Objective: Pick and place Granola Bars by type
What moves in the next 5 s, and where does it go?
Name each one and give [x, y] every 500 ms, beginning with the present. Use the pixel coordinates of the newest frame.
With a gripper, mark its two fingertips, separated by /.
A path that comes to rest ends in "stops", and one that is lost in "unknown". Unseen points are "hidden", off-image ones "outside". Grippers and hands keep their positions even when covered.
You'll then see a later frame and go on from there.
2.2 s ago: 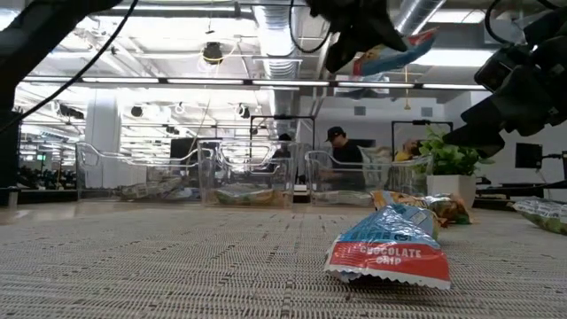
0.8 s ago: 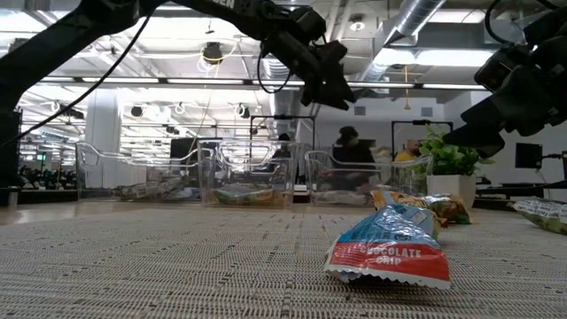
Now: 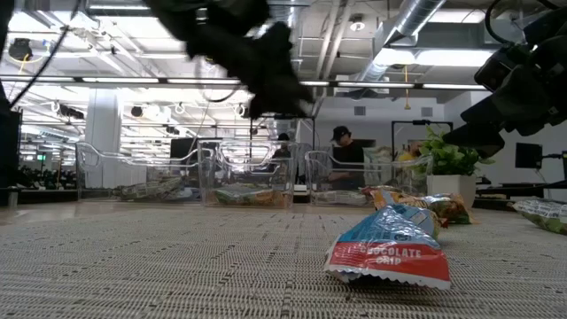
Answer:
robot's left gripper: [312, 113]/[319, 101] [191, 133]/[188, 119] [159, 116]/[149, 101] [153, 92]/[141, 79] stops
robot's right gripper: [460, 122]/[443, 141] [460, 121]/[443, 140] [460, 121]/[443, 140] [460, 121]/[443, 140] [460, 121]/[443, 140] [460, 121]/[443, 140] [454, 114]/[434, 121] [404, 19]/[401, 55] outside/[376, 20] [490, 25]/[419, 49] [489, 101]/[398, 107]

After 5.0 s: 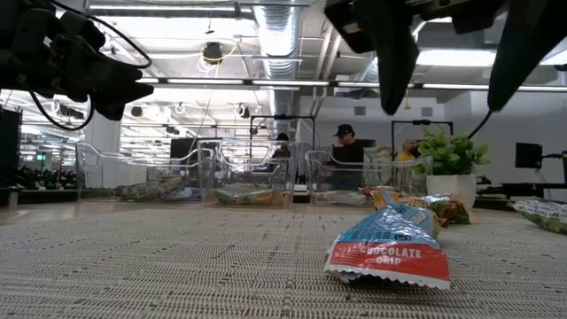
blue and red chocolate chip bar: [389, 245] [389, 245] [357, 241] [326, 191] hidden hidden [268, 58] [299, 80] [330, 103] [363, 144] [390, 196]
orange Chewy granola bar: [422, 208] [422, 208] [418, 208] [409, 209] stops
robot's right gripper: [489, 101]/[398, 107] [466, 182]/[367, 168] [418, 246]/[339, 221] [349, 188]/[346, 187] outside outside [263, 55]/[263, 55] [312, 98]/[313, 98] [321, 102]/[322, 103] [356, 124]/[358, 125] [353, 124]/[360, 125]

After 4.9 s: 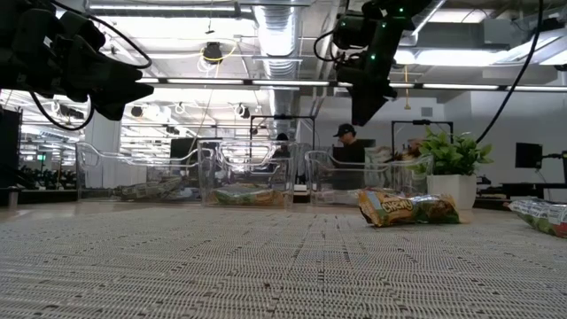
orange Chewy granola bar: [409, 209] [409, 209] [409, 209] [409, 209] [409, 209] [409, 209] [376, 167] [294, 63] [248, 8] [258, 26] [261, 46]
robot's right gripper: [354, 124]/[360, 125] [336, 111]/[337, 115] [340, 68]/[325, 79] [371, 81]/[350, 91] [439, 157]/[403, 163] [450, 209]/[415, 207] [427, 215]/[418, 213] [304, 105]/[303, 107] outside [241, 12]/[243, 16] [269, 57]/[271, 59]

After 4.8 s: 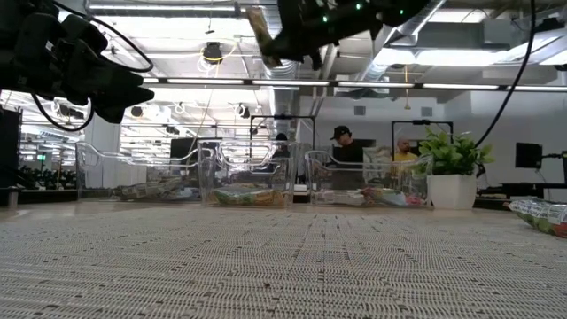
orange Chewy granola bar: [263, 37] [258, 60] [254, 82] [249, 105] [255, 130] [250, 176] [246, 194] stops
robot's right gripper: [263, 50]/[264, 52] [272, 70]/[274, 72] [273, 93]/[275, 94] [260, 113]/[261, 115] [273, 143]/[274, 144] [271, 142]/[274, 144] [260, 72]/[263, 86] outside/[257, 10] [434, 17]/[395, 49] outside outside/[559, 192]

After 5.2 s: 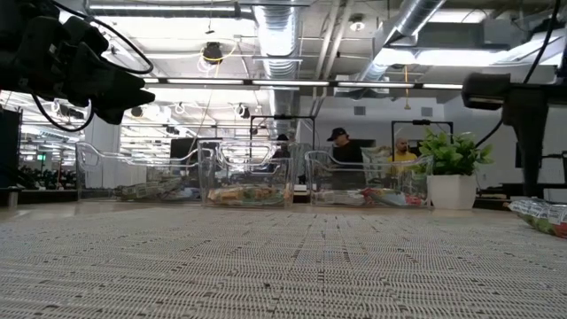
multicolored foil granola bar: [547, 216] [551, 217] [543, 199] [449, 94] hidden [308, 31] [307, 81] [332, 104] [360, 149] [377, 186] [379, 194]
robot's right gripper: outside/[534, 195] outside/[518, 211] [537, 211]/[528, 209] [368, 15]/[366, 18] outside [288, 21]/[289, 24] [311, 89]/[312, 90] [324, 101]/[326, 101] [360, 147]/[362, 147] [365, 151]/[373, 152] [334, 96]/[346, 104]

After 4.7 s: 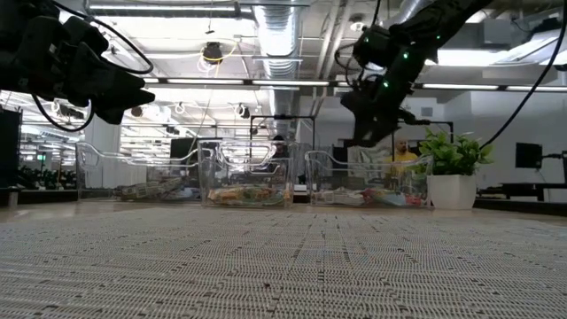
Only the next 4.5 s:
robot's right gripper: [353, 144]/[366, 146] [347, 78]/[358, 89] [412, 58]/[407, 82] [473, 72]/[447, 95] [475, 85]/[450, 104] [470, 88]/[447, 106] stops

